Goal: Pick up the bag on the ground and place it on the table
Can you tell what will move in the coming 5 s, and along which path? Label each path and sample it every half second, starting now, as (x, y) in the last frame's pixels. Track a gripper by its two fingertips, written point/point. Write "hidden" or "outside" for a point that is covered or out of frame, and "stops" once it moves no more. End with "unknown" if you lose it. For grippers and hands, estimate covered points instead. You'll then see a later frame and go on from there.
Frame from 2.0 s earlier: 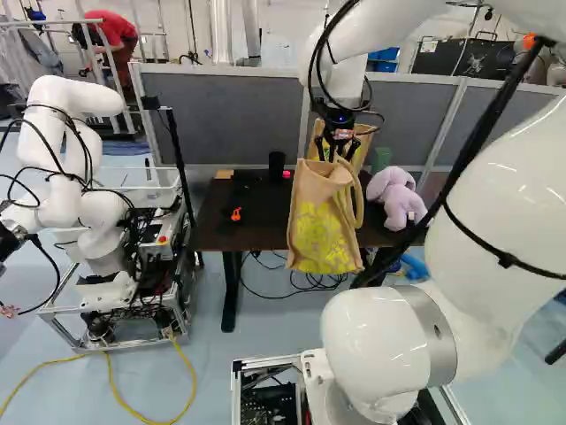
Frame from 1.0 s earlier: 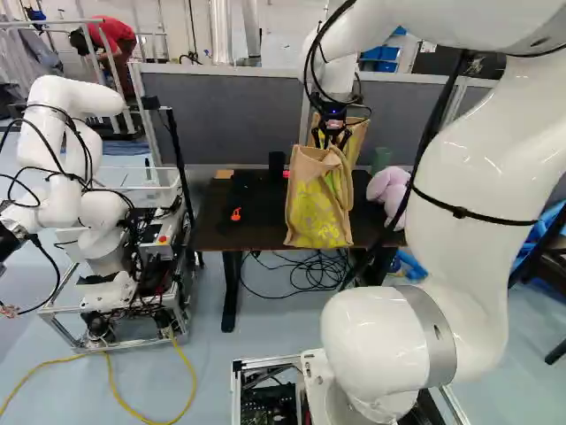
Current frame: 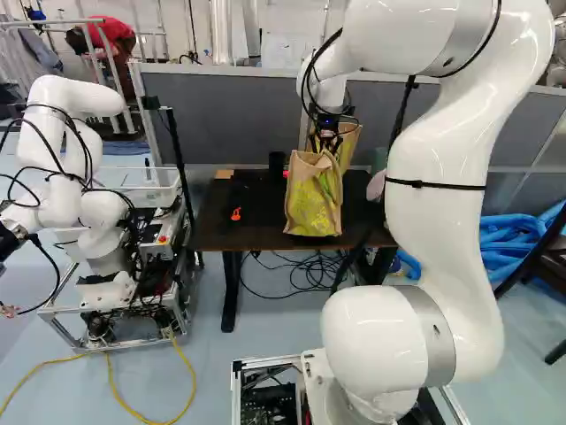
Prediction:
tan and yellow tote bag: (314, 194) (313, 200) (313, 205) (313, 206) (313, 206) (313, 206) (313, 206) (313, 206) (313, 206) (313, 204) (312, 199)
robot's right gripper: (321, 174)/(322, 174) (319, 182)/(320, 182) (317, 185)/(321, 186) (305, 180)/(334, 184) (304, 173)/(338, 178) (306, 167)/(341, 172) (308, 162)/(347, 166) (312, 156)/(353, 159) (314, 149)/(356, 152) stops

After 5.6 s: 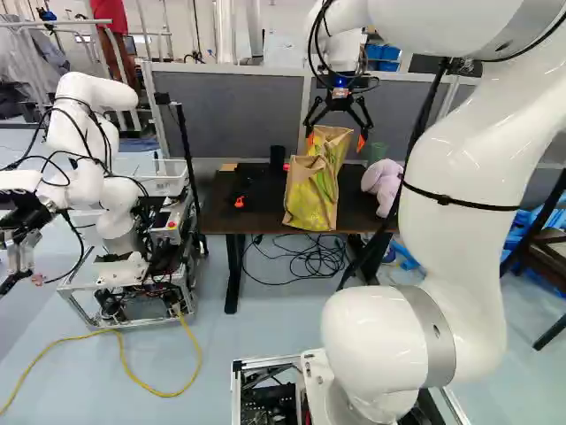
tan and yellow tote bag: (310, 193) (308, 185) (307, 178) (305, 171) stops

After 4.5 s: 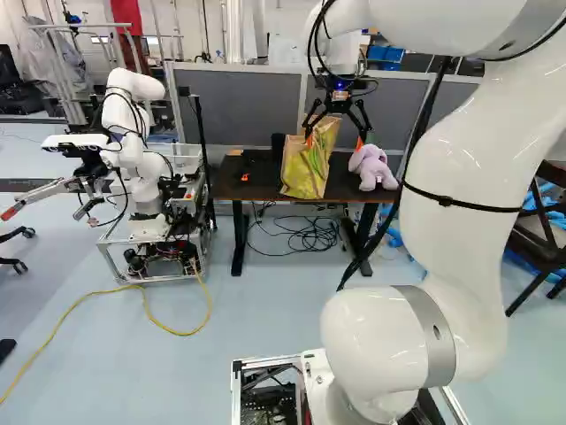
robot's right gripper: (313, 150)/(355, 153) (310, 154)/(351, 158) (306, 159)/(346, 163) (302, 164)/(339, 170) (297, 171)/(333, 176) (293, 176)/(329, 180) (292, 181)/(327, 184) (291, 185)/(328, 186) (292, 188)/(329, 188) stops

